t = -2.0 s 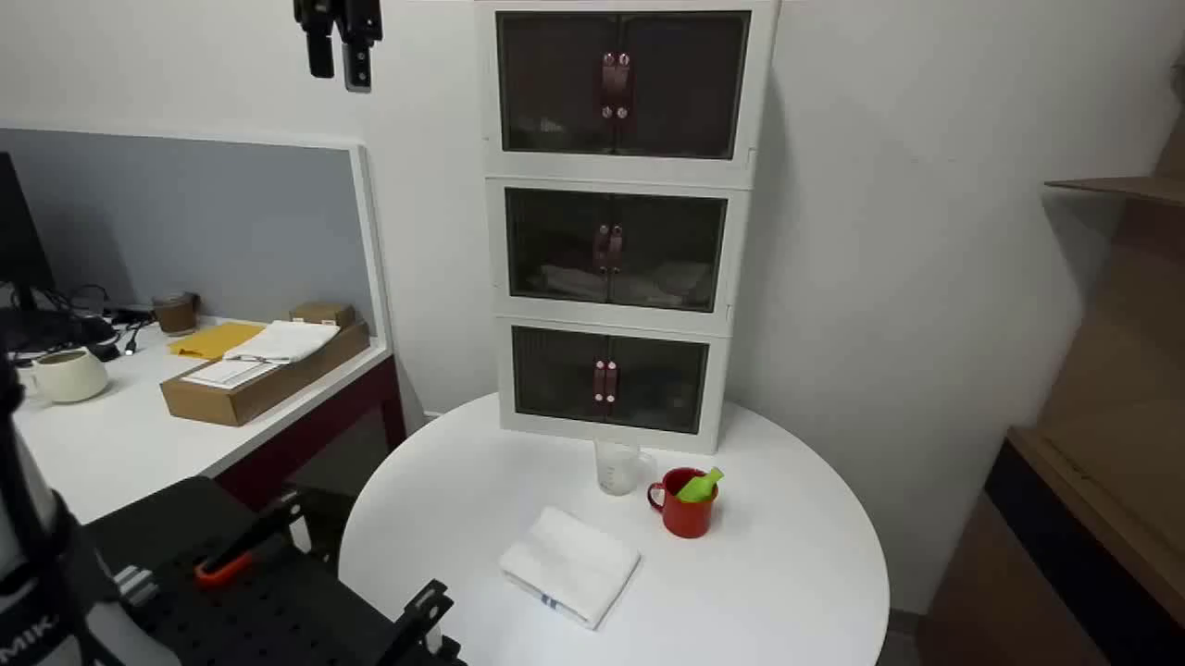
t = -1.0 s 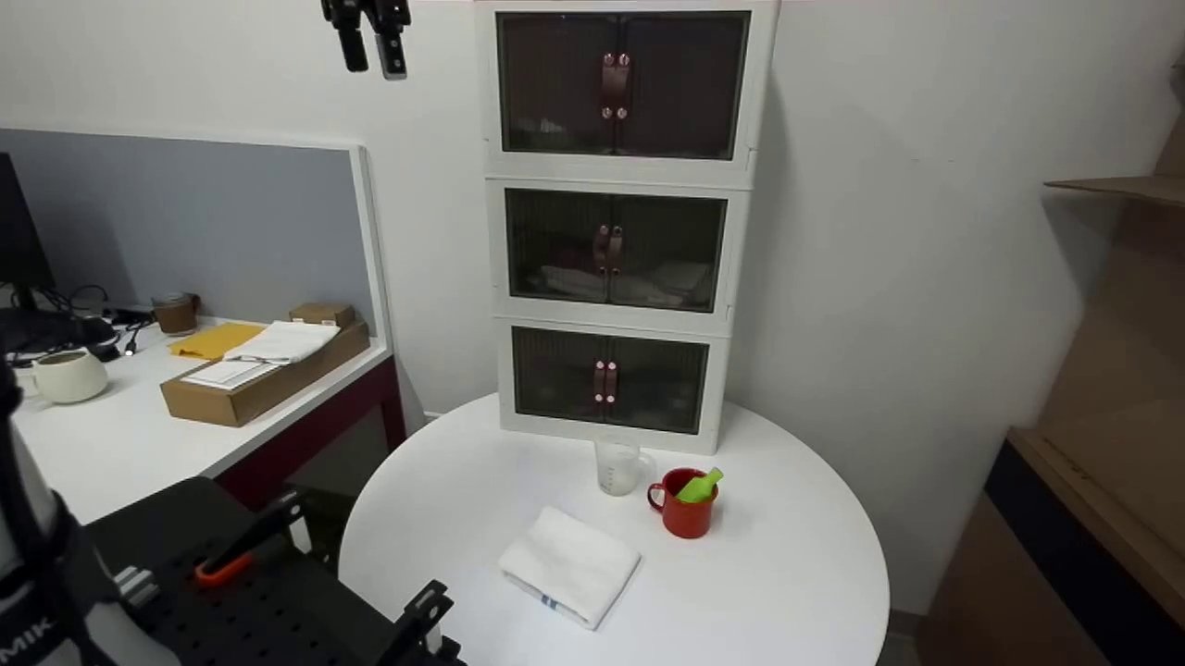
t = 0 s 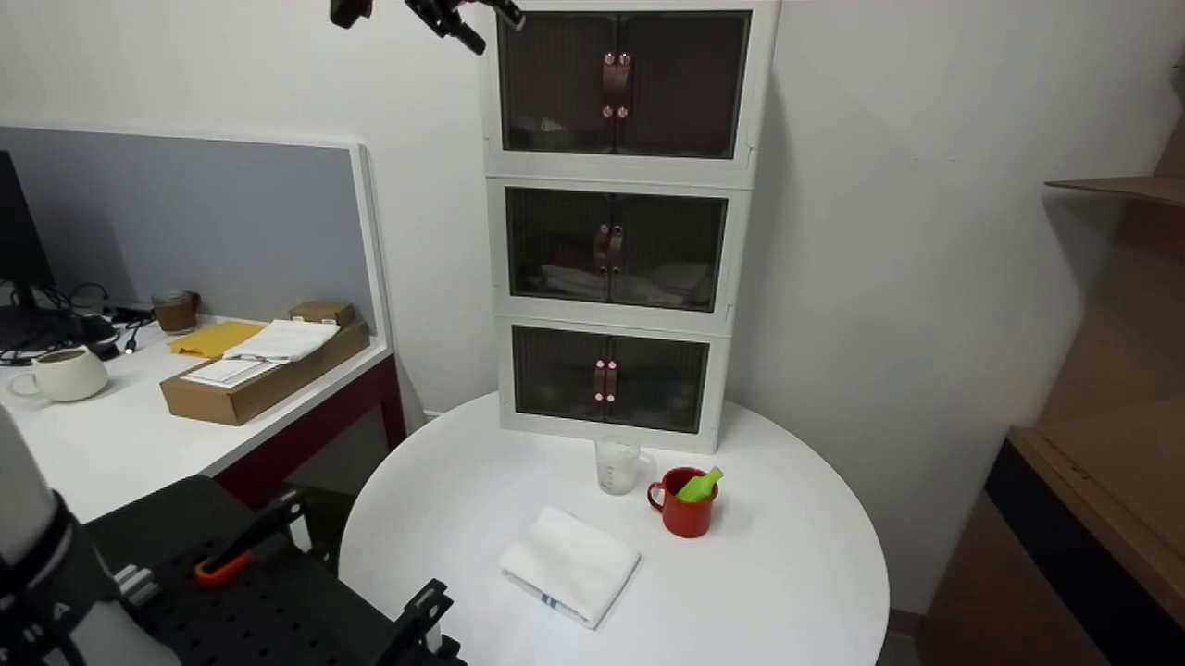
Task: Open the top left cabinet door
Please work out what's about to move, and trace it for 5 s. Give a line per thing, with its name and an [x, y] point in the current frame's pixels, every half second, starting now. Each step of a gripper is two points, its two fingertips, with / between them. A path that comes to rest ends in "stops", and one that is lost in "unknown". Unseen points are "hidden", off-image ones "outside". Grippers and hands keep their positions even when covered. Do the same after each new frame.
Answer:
gripper: [523, 23]/[488, 47] outside/[520, 29] [568, 3]/[540, 39] [575, 34]/[548, 63] [597, 53]/[569, 78] [618, 63]/[590, 86] [633, 70]/[606, 93] [626, 79]/[610, 92] [614, 88]/[613, 88] stops

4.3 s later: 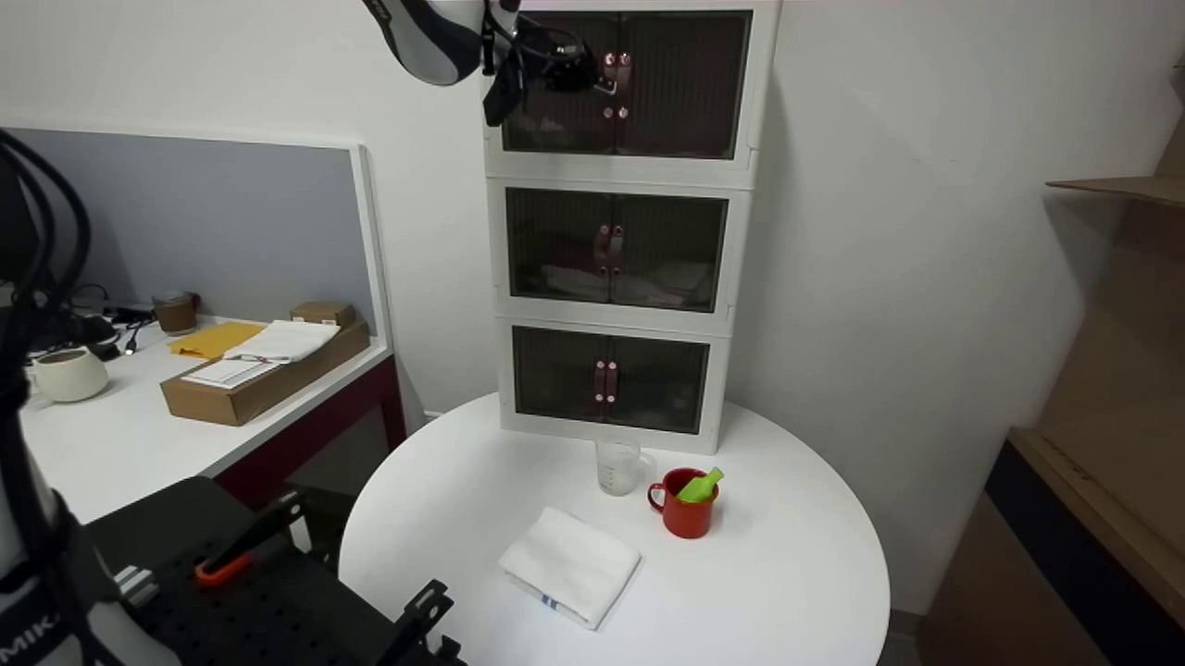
gripper: [614, 88]/[613, 88] [613, 86]/[612, 87] [603, 85]/[601, 86] [613, 73]/[596, 86] [594, 66]/[565, 81] [566, 36]/[529, 51] outside outside outside outside outside

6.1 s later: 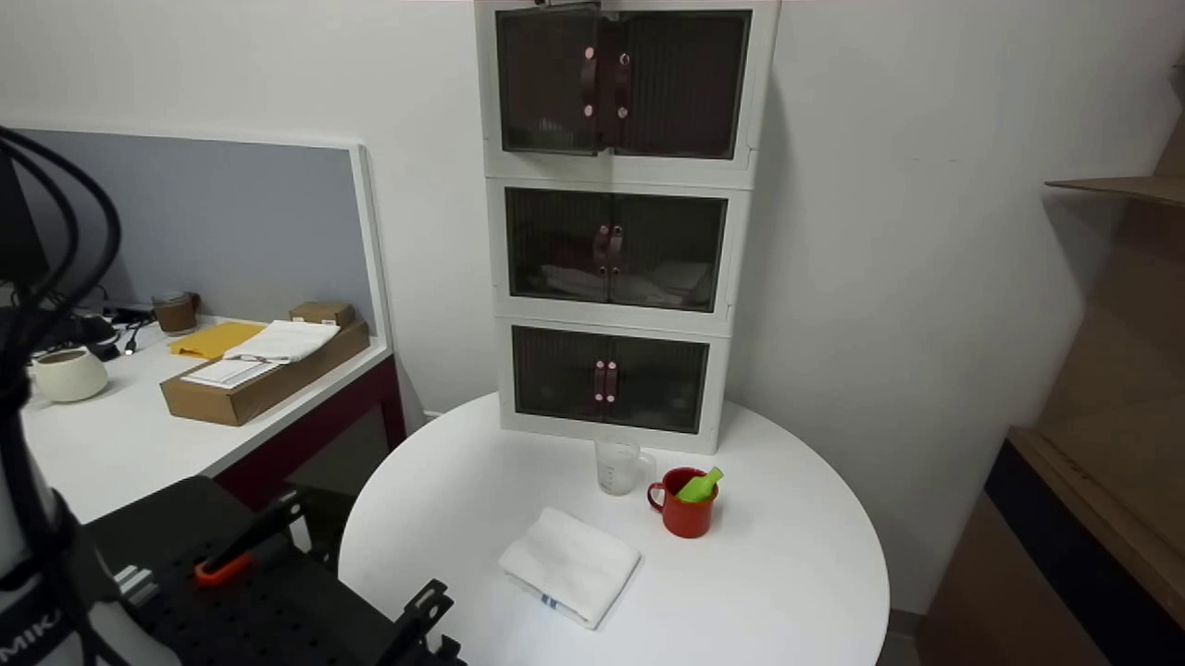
dark translucent cabinet door: [550, 81] [548, 80] [543, 79] [537, 78] [537, 78] [520, 77] [494, 76] [468, 76] stops
gripper: outside/[552, 10] [589, 29]/[541, 38] [560, 6]/[510, 14] outside [558, 1]/[504, 9] [555, 31]/[501, 38] [520, 42]/[460, 49] [495, 29]/[432, 38] outside outside outside

